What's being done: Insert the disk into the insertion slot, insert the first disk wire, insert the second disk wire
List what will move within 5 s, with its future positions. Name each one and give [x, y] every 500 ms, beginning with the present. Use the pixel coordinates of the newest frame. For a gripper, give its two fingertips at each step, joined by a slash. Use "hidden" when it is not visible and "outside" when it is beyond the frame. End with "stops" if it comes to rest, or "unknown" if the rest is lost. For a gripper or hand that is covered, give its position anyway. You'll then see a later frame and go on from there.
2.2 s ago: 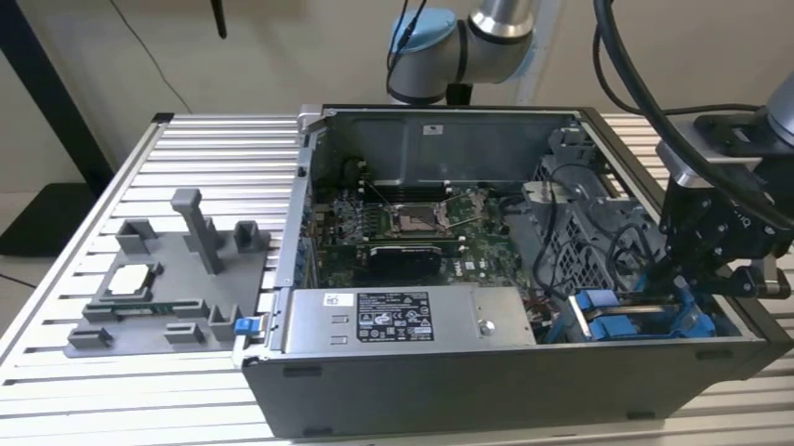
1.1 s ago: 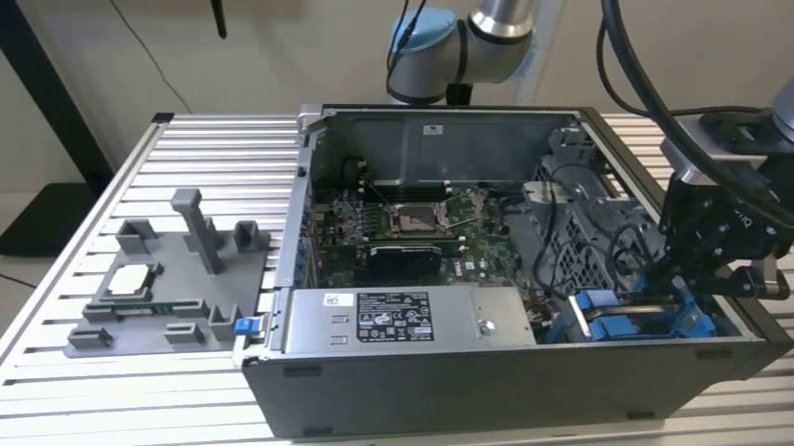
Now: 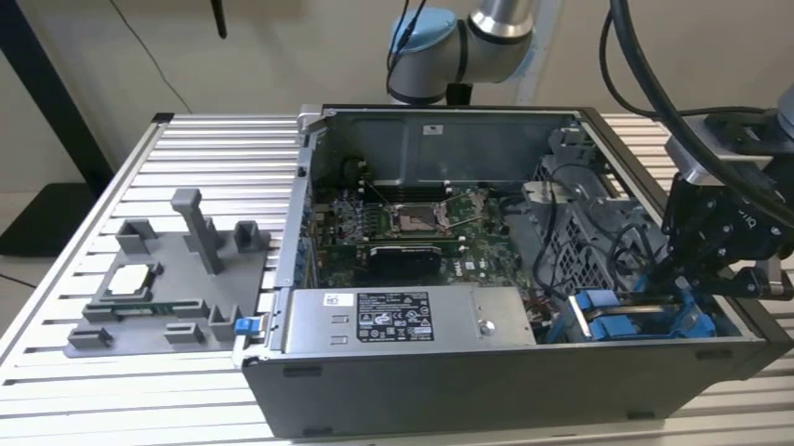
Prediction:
gripper: [663, 286]/[663, 286] [663, 286]/[663, 286] [663, 286]/[663, 286] [662, 287]/[662, 287] [660, 290]/[660, 290] [658, 292]/[658, 292] [649, 246]/[691, 324] [655, 237]/[699, 316] [662, 228]/[708, 306] [664, 221]/[711, 299] [663, 214]/[709, 291]

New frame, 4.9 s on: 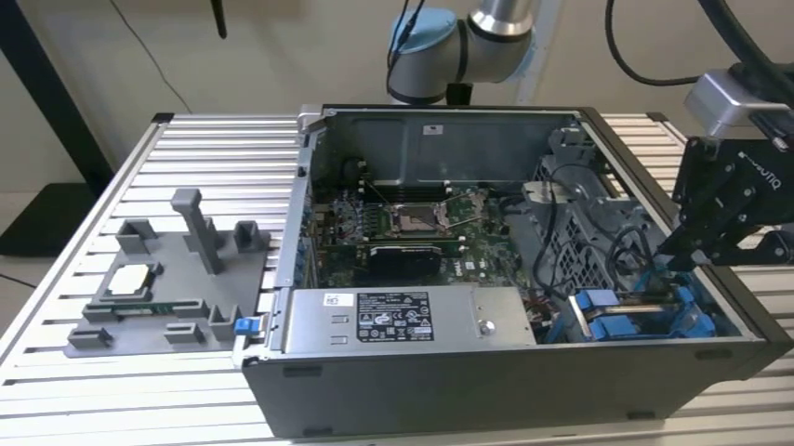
gripper: [663, 216]/[710, 293] [662, 211]/[708, 287] [663, 209]/[709, 284] [666, 208]/[714, 283] [671, 208]/[720, 282] [677, 207]/[727, 282] [680, 207]/[733, 281] [682, 207]/[739, 281] [681, 209]/[741, 282] [680, 210]/[741, 283] [700, 253]/[700, 253]

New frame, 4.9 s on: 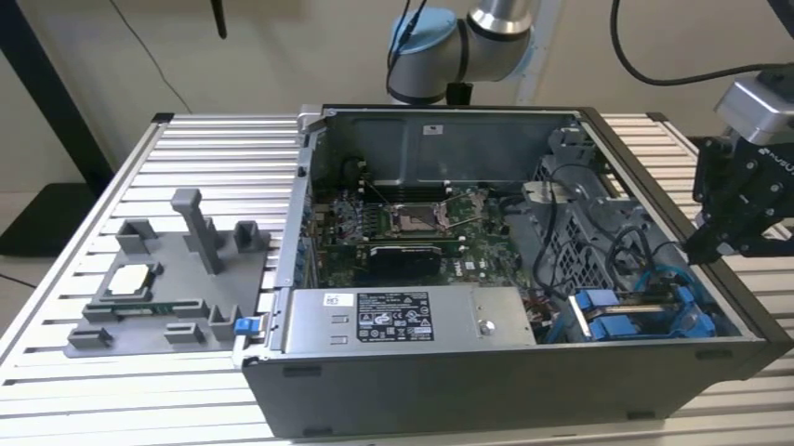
black disk wire: [645, 254] [645, 254] [645, 253] [645, 251] [645, 248] [643, 246] [640, 244] [635, 242] [630, 240] [625, 238] [621, 237]
gripper: [686, 222]/[730, 275] [700, 254]/[700, 254] [700, 253]/[700, 253] [702, 250]/[702, 250] [703, 246]/[703, 246] [700, 242]/[700, 242] [692, 238]/[692, 238] [681, 235]/[681, 235] [669, 231]/[669, 231] [661, 231]/[661, 231] [655, 231]/[655, 231]

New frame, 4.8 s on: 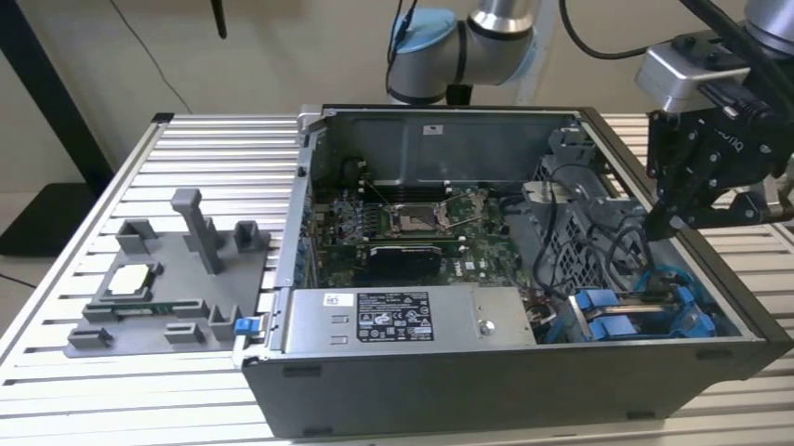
black disk wire: [622, 237] [619, 238] [616, 239] [616, 240] [617, 242] [615, 244] [613, 247] [611, 250] [610, 253] stops
gripper: [658, 231]/[658, 231] [651, 231]/[651, 231] [646, 232]/[646, 232] [647, 235]/[647, 235] [649, 238]/[649, 238] [648, 240]/[648, 240] [643, 245]/[643, 245] [636, 252]/[636, 252] [633, 259]/[633, 259] [630, 266]/[630, 266] [629, 273]/[629, 273]

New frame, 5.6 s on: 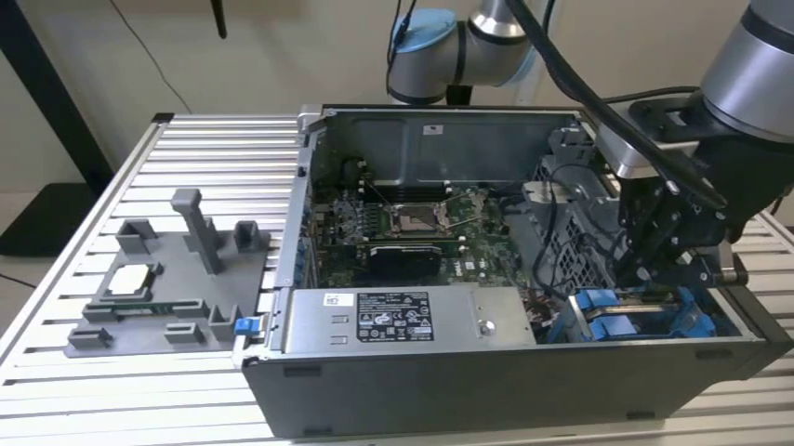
gripper: [628, 279]/[628, 279] [629, 277]/[629, 277] [632, 278]/[632, 278] [637, 279]/[637, 279] [639, 281]/[639, 281] [644, 282]/[644, 282] [645, 284]/[645, 284] [646, 285]/[646, 285] stops

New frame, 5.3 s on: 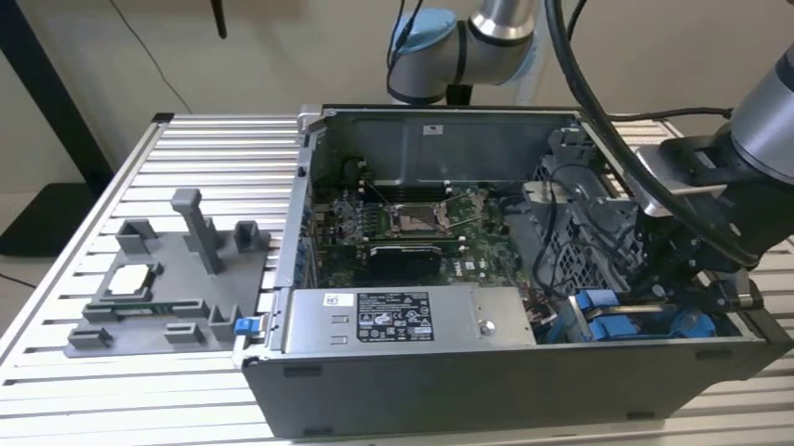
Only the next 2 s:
black disk wire: [617, 269] [618, 264] [621, 260] [623, 256] [625, 254]
gripper: [629, 246]/[672, 326] [635, 235]/[680, 316] [640, 226]/[688, 308] [645, 219]/[693, 302] [649, 212]/[700, 295]

